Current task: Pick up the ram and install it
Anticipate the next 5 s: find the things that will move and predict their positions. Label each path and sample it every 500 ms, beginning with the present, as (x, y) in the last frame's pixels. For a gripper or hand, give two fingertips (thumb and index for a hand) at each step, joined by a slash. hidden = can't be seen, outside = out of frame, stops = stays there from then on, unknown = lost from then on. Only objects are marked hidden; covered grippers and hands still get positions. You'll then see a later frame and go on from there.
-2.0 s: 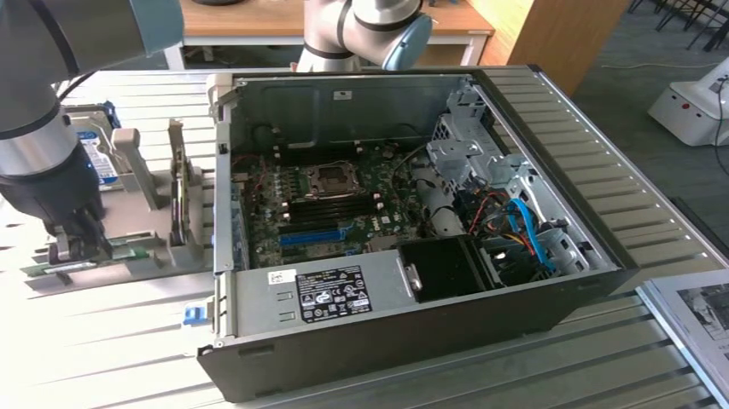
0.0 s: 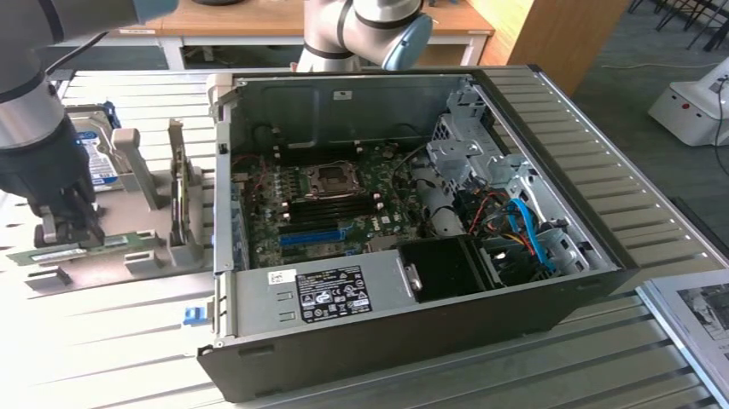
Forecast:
green RAM stick: (82, 248) (74, 244) (68, 240) (65, 235) (62, 230) (59, 225) (56, 220) (53, 217) (51, 214) (48, 210) (44, 206)
black robot gripper: (92, 248)/(92, 241) (89, 243)/(89, 236) (86, 238)/(86, 231) (83, 233)/(83, 226) (79, 228)/(79, 222) (75, 224)/(75, 217) (72, 219)/(72, 212) (69, 215)/(69, 208) (65, 211)/(65, 205) (63, 208)/(63, 201) (59, 203)/(59, 197)

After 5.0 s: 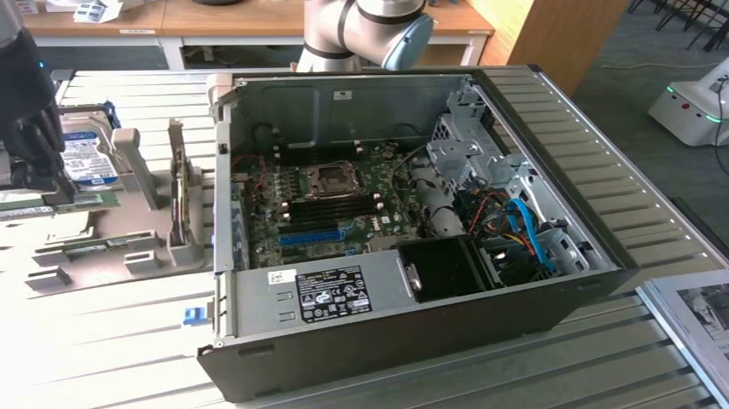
green RAM stick: (44, 206) (41, 201) (38, 195) (35, 190) (33, 186) (30, 182) (28, 178) (25, 174) (22, 170) (19, 165) (16, 161)
black robot gripper: (59, 203)/(59, 197) (55, 199)/(55, 192) (51, 193)/(51, 186) (47, 187)/(47, 181) (43, 183)/(43, 176) (40, 179)/(40, 172) (36, 175)/(36, 168) (33, 170)/(33, 164) (30, 166)/(30, 159) (27, 162)/(27, 155) (24, 158)/(24, 151)

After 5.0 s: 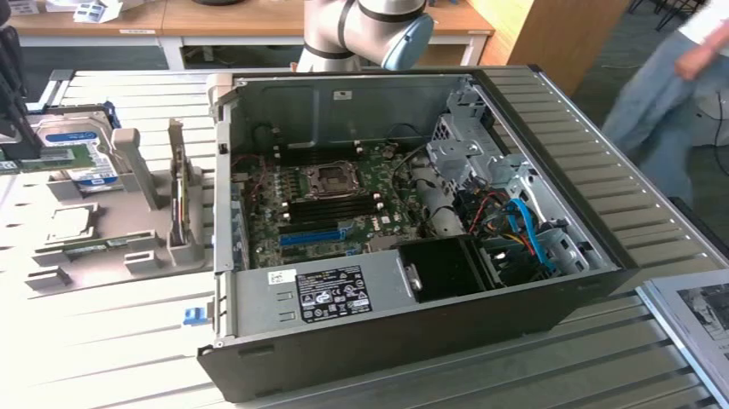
green RAM stick: (16, 161) (16, 161) (20, 160) (27, 159) (36, 159) (54, 158) (68, 157) (73, 157) stops
black robot gripper: (24, 158)/(24, 151) (25, 158)/(25, 151) (30, 158)/(30, 151) (39, 157)/(39, 150) (49, 157)/(49, 150) (70, 155)/(70, 149) (86, 154)/(86, 147) (92, 153)/(92, 147) (95, 153)/(95, 147) stops
human hand: (675, 70)/(683, 78) (636, 36)/(643, 43) outside outside outside outside outside outside outside outside outside

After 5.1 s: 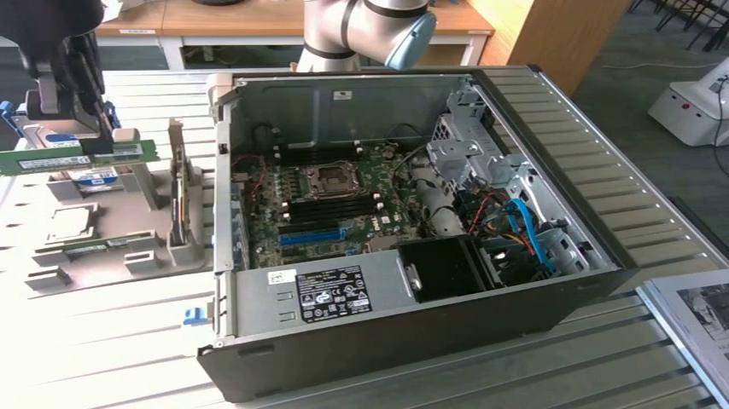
green RAM stick: (77, 158) (86, 157) (95, 156) (108, 155) (124, 154) (141, 152) (157, 151) (174, 150) (191, 148) (209, 147) (227, 146)
black robot gripper: (98, 153)/(98, 147) (107, 152)/(107, 146) (117, 151)/(117, 145) (131, 150)/(131, 144) (148, 149)/(148, 143) (164, 148)/(164, 142) (181, 148)/(181, 141) (198, 147)/(198, 140) (215, 146)/(215, 139) (233, 144)/(233, 137) (251, 143)/(251, 136)

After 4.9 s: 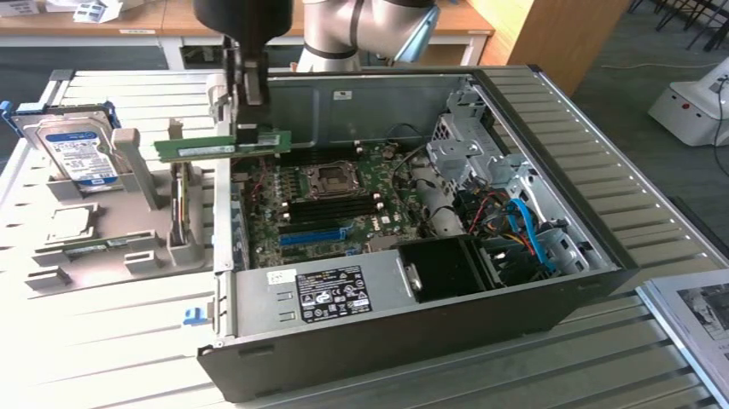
green RAM stick: (223, 147) (240, 145) (257, 144) (274, 143) (288, 142) (300, 141) (313, 141) (319, 142) (321, 143) (322, 146) (323, 151)
black robot gripper: (247, 143)/(247, 136) (264, 142)/(264, 135) (281, 140)/(281, 134) (298, 139)/(298, 132) (313, 138)/(313, 132) (327, 137)/(327, 131) (341, 137)/(341, 131) (347, 137)/(347, 131) (348, 138)/(348, 132) (349, 141)/(349, 135) (349, 146)/(349, 140)

